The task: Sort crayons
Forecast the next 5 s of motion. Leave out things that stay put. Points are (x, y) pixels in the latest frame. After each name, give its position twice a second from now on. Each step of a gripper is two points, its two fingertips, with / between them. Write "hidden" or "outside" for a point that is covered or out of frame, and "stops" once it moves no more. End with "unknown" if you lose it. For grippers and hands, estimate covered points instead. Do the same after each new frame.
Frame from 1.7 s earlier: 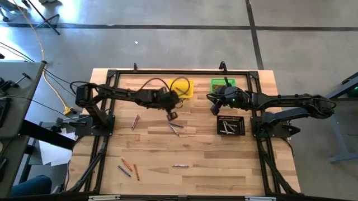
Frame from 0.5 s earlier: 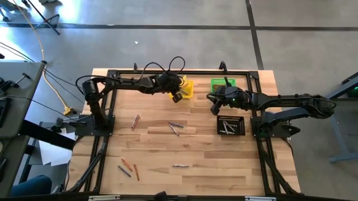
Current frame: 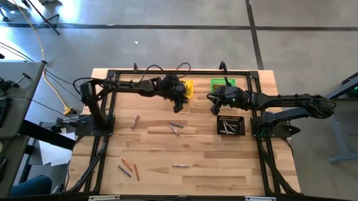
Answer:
pale purple crayon: (174, 130) (174, 130) (174, 130) (174, 130) hidden hidden (195, 102) (196, 101) (198, 99) stops
robot's left gripper: (188, 99)/(188, 102) (179, 123)/(179, 126) (175, 129)/(174, 132) (175, 129)/(174, 132) (172, 132)/(172, 132) (176, 128)/(176, 128) (197, 105)/(197, 105) (201, 97)/(201, 97) stops
robot's right gripper: (207, 97)/(209, 94) (207, 97)/(209, 94) (207, 97)/(209, 95) (207, 98)/(209, 95) (208, 98)/(209, 95) (208, 98)/(209, 95) (202, 99)/(203, 95) (201, 103)/(202, 100) (202, 102)/(202, 99) (202, 102)/(202, 99) (199, 101)/(200, 98)

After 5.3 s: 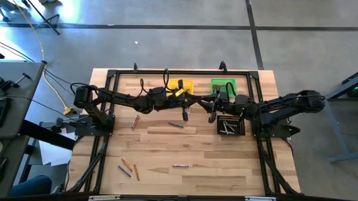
pale purple crayon: (199, 98) hidden hidden hidden hidden hidden (230, 127) stops
robot's left gripper: (203, 98)/(203, 98) (203, 98)/(203, 99) (200, 98)/(201, 102) (199, 99)/(200, 103) (198, 100)/(199, 104) (183, 110)/(184, 113) (175, 118)/(174, 121) (175, 124)/(175, 127) (173, 124)/(173, 126) (173, 123)/(173, 123) (188, 94)/(188, 94)
robot's right gripper: (196, 101)/(197, 97) (193, 100)/(193, 100) (213, 97)/(213, 97) (225, 118)/(225, 118) (226, 129)/(228, 128) (224, 125)/(225, 124) (215, 116)/(217, 113) (216, 115)/(217, 113) (216, 115)/(217, 113) (216, 115)/(217, 113) (217, 109)/(218, 107)

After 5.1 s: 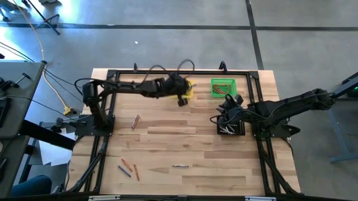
robot's left gripper: (188, 88)/(188, 88) (184, 80)/(184, 81) (182, 83)/(183, 86) (182, 114)/(182, 117) (179, 135)/(178, 138) (182, 139)/(181, 143) (178, 153)/(177, 156) (177, 165)/(176, 168) (180, 165)/(179, 168) (180, 165)/(179, 168) (181, 161)/(180, 165)
robot's right gripper: (217, 108)/(218, 106) (216, 113)/(217, 111) (216, 116)/(217, 114) (216, 116)/(217, 114) (216, 116)/(217, 114) (216, 116)/(217, 114) (216, 116)/(217, 114) (212, 116)/(213, 113) (209, 115)/(211, 113) stops

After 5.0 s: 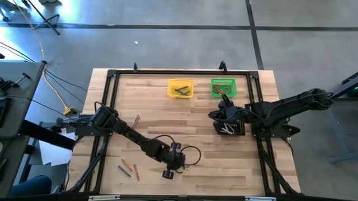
pale purple crayon: (181, 166) (181, 166) hidden hidden (192, 139) (191, 142) (190, 145) (191, 145) (191, 145) hidden hidden
robot's left gripper: (181, 161)/(180, 165) (180, 159)/(180, 162) (181, 159)/(181, 159) (182, 143)/(182, 143) (190, 139)/(190, 139) (192, 143)/(192, 143) (191, 145)/(191, 145) (191, 146)/(191, 146) (191, 145)/(191, 146) (188, 142)/(190, 148) (186, 148)/(188, 153)
robot's right gripper: (209, 115)/(210, 113) (209, 115)/(210, 113) (209, 121)/(210, 119) (215, 123)/(216, 121) (204, 135)/(204, 132) (190, 146)/(190, 143) (190, 146)/(190, 142) (189, 144)/(189, 141) (189, 142)/(189, 142) (211, 119)/(211, 119) (229, 119)/(229, 119)

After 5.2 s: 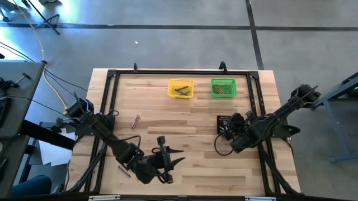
orange crayon: hidden hidden (136, 173) (136, 173) hidden hidden hidden hidden (178, 147) (180, 142) (182, 138)
robot's left gripper: (184, 151)/(186, 156) (171, 149)/(173, 153) (148, 134)/(151, 137) (139, 143)/(142, 145) (135, 164)/(139, 166) (135, 171)/(139, 173) (136, 171)/(137, 171) (147, 166)/(147, 166) (179, 148)/(179, 148) (186, 137)/(186, 137) (184, 136)/(184, 136)
robot's right gripper: (229, 120)/(230, 119) (227, 121)/(231, 118) (212, 117)/(215, 114) (202, 107)/(205, 103) (199, 104)/(202, 101) (198, 105)/(201, 102) (198, 105)/(200, 102) (198, 124)/(200, 119) (208, 129)/(211, 125) (208, 112)/(211, 110) (192, 117)/(192, 113)

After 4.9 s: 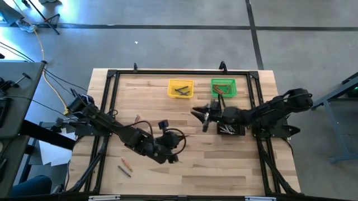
orange crayon: (182, 137) (184, 140) (185, 141) (185, 142) (187, 143) (190, 135) (201, 112) (211, 101) hidden hidden (220, 87)
robot's left gripper: (184, 136)/(184, 136) (181, 138)/(181, 138) (188, 140)/(188, 140) (190, 140)/(190, 140) (191, 141)/(191, 141) (190, 143)/(190, 144) (187, 145)/(188, 148) (186, 146)/(187, 151) stops
robot's right gripper: (191, 113)/(192, 109) (195, 134)/(194, 130) (193, 139)/(191, 134) (189, 143)/(188, 138) (185, 144)/(184, 140) (185, 142)/(185, 141) (196, 112)/(196, 112) (219, 91)/(219, 91) (225, 83)/(225, 83) (225, 79)/(225, 79) (225, 79)/(226, 79)

